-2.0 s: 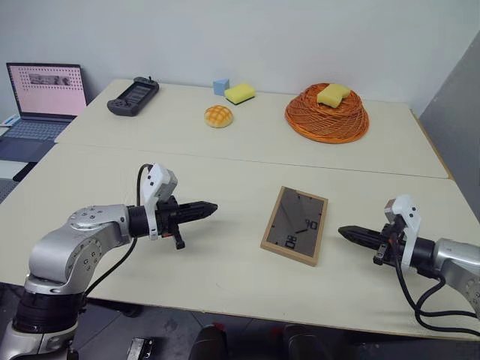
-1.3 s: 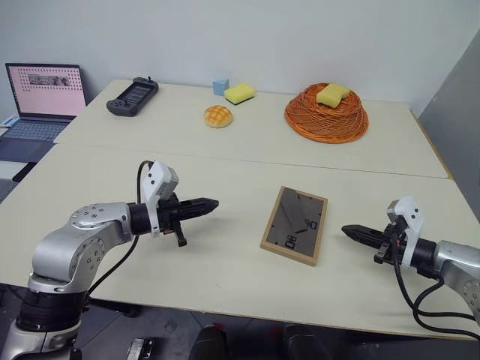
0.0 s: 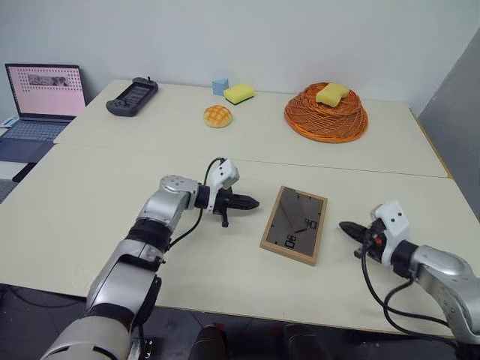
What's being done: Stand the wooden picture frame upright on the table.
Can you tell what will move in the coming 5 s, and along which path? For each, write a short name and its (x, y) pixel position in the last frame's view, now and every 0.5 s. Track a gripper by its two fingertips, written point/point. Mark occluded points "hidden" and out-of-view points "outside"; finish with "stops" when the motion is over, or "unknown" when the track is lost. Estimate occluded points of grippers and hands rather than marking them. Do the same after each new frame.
left gripper: (259, 204)/(258, 203) (252, 229)/(251, 229) (260, 229)/(259, 229) (261, 228)/(260, 228) (253, 222)/(252, 222) (243, 214)/(242, 214) (249, 218)/(247, 218) (254, 232)/(251, 232) (259, 232)/(247, 239) (266, 227)/(253, 237) (265, 229)/(252, 239)
right gripper: (339, 224)/(341, 223) (341, 201)/(343, 200) (333, 200)/(335, 199) (323, 206)/(325, 204) (321, 212)/(323, 211) (327, 220)/(328, 219) (328, 224)/(329, 223) (325, 222)/(327, 220) (325, 221)/(326, 220) (314, 231)/(316, 229) (313, 225)/(314, 223)

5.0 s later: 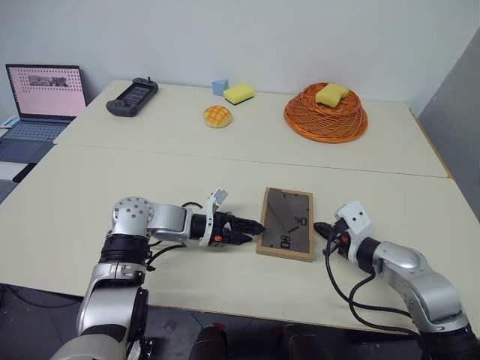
wooden picture frame: (287, 223) (282, 222) (280, 222) (277, 220) (269, 216) (267, 214) (268, 208) (267, 196) (279, 155) (279, 148) (281, 148)
left gripper: (265, 229)/(252, 239) (265, 231)/(252, 241) (265, 232)/(251, 241) (265, 232)/(250, 241) (269, 231)/(250, 241) (265, 223)/(250, 236) (260, 221)/(253, 228) (258, 209)/(252, 216) (259, 183)/(253, 181) (254, 180)/(248, 174) (257, 181)/(251, 174)
right gripper: (313, 225)/(314, 223) (308, 226)/(310, 224) (307, 230)/(308, 229) (302, 232)/(304, 230) (295, 224)/(296, 223) (292, 223)/(293, 221) (294, 225)/(296, 223) (296, 226)/(297, 224) (306, 215)/(307, 213) (314, 155)/(317, 152) (289, 161)/(294, 153)

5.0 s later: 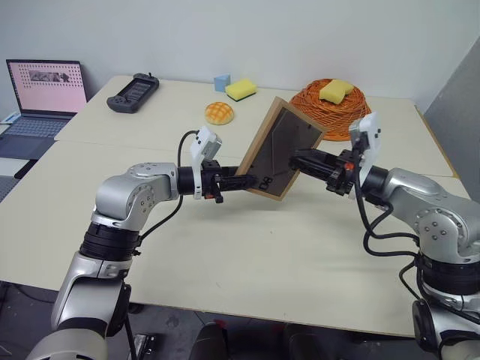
wooden picture frame: (281, 148) (281, 146) (273, 139) (281, 135) (273, 130) (273, 162) (277, 183) (279, 184) (277, 188) stops
left gripper: (257, 181)/(251, 174) (257, 179)/(251, 173) (253, 173)/(247, 166) (259, 168)/(253, 163) (254, 165)/(249, 164) (256, 189)/(250, 192) (260, 206)/(253, 209) (262, 207)/(255, 210) (260, 211)/(253, 214) stops
right gripper: (289, 161)/(294, 153) (280, 151)/(293, 142) (277, 151)/(289, 146) (283, 160)/(293, 151) (325, 185)/(334, 173) (320, 167)/(324, 174) (309, 151)/(307, 181) (304, 148)/(304, 183) (303, 155)/(303, 186) (303, 159)/(303, 184) (301, 162)/(305, 178)

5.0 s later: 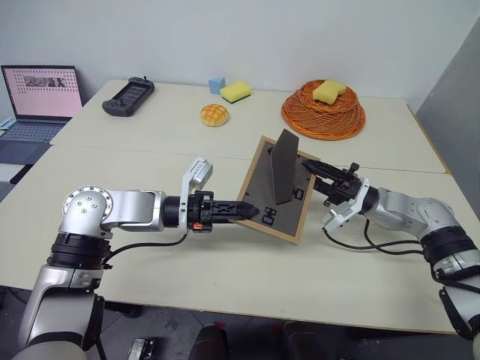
wooden picture frame: (277, 189) (277, 187) (278, 187) (276, 189) (272, 191) (270, 182) (264, 169) (258, 156) (265, 160) (272, 165) (271, 169)
left gripper: (259, 211)/(253, 214) (260, 208)/(252, 214) (260, 206)/(251, 213) (247, 193)/(236, 199) (231, 177)/(219, 181) (216, 161)/(204, 159) (219, 167)/(204, 160) (223, 173)/(203, 160) (225, 171)/(205, 158) (227, 169)/(208, 157) (220, 191)/(201, 175)
right gripper: (301, 162)/(305, 178) (301, 160)/(305, 176) (301, 160)/(305, 175) (300, 163)/(303, 178) (298, 167)/(301, 182) (293, 168)/(297, 179) (278, 175)/(285, 178) (263, 183)/(273, 177) (264, 190)/(274, 185) (265, 198)/(276, 193) (268, 205)/(277, 199)

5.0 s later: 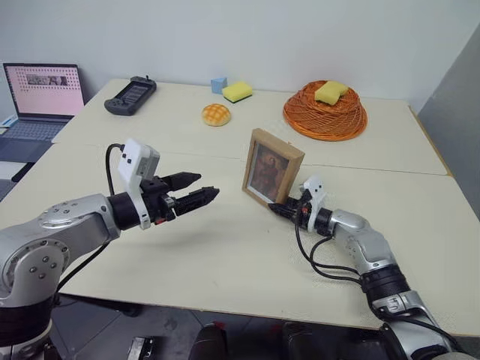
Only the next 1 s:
wooden picture frame: (271, 169) (254, 177) (258, 175)
right gripper: (268, 205)/(277, 199) (256, 211)/(265, 204) (257, 208)/(266, 202)

